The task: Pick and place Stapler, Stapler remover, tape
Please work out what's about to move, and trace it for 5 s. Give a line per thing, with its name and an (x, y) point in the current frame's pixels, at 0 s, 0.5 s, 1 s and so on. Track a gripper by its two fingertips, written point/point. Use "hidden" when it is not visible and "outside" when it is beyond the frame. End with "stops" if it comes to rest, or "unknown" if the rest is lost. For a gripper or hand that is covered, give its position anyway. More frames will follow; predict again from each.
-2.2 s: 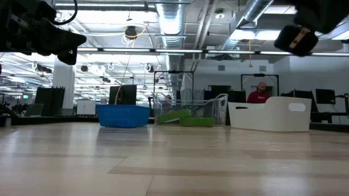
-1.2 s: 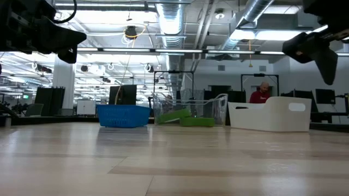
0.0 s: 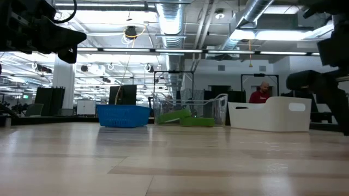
pink tape roll: hidden hidden hidden hidden (348, 115) (316, 101) (261, 78) (219, 61) (203, 57) (196, 62) (199, 81)
robot's right gripper: outside/(348, 134) outside outside outside outside (319, 101)/(304, 102) (248, 77)/(243, 78) (218, 66)/(218, 68) (204, 61)/(206, 62) (201, 60)/(203, 61) (204, 80)/(207, 81)

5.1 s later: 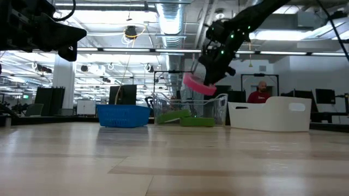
pink tape roll: (200, 84) (203, 97) (205, 106) stops
robot's right gripper: (205, 85)/(208, 86) (209, 95)/(212, 95) (210, 96)/(215, 96) (207, 92)/(214, 93) (195, 71)/(202, 74) (178, 56)/(183, 60) (168, 47)/(172, 52) (176, 52)/(176, 53) (216, 45)/(216, 45) (253, 63)/(253, 63) (263, 59)/(263, 59)

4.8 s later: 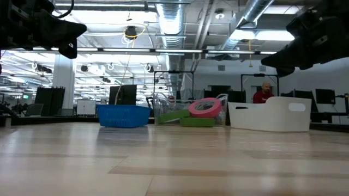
robot's right gripper: (261, 62)/(261, 62) (268, 56)/(268, 56) (274, 56)/(274, 56) (276, 47)/(276, 47) (279, 46)/(279, 46) stops

